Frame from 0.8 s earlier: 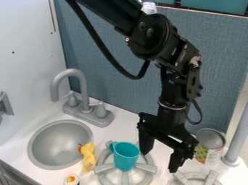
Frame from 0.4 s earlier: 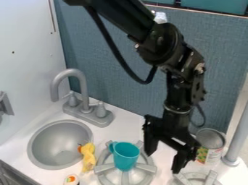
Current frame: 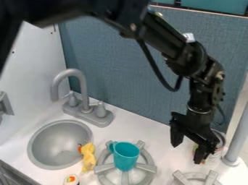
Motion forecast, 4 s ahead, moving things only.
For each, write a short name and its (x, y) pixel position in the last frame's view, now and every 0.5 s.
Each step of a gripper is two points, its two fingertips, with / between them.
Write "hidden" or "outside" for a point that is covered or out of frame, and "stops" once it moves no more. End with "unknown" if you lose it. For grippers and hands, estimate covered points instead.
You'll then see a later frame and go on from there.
tin can with green and yellow label: (209, 147) (208, 147) (207, 148) (206, 147) (195, 143) (172, 134) (165, 132) (163, 132) (160, 132)
black robot gripper: (175, 146)/(197, 163) (190, 141)/(210, 159) (199, 139)/(219, 157) (200, 139)/(219, 157) (188, 135)/(206, 153) (166, 127)/(183, 145) (160, 125)/(176, 143) (155, 124)/(175, 140) (149, 123)/(173, 137)

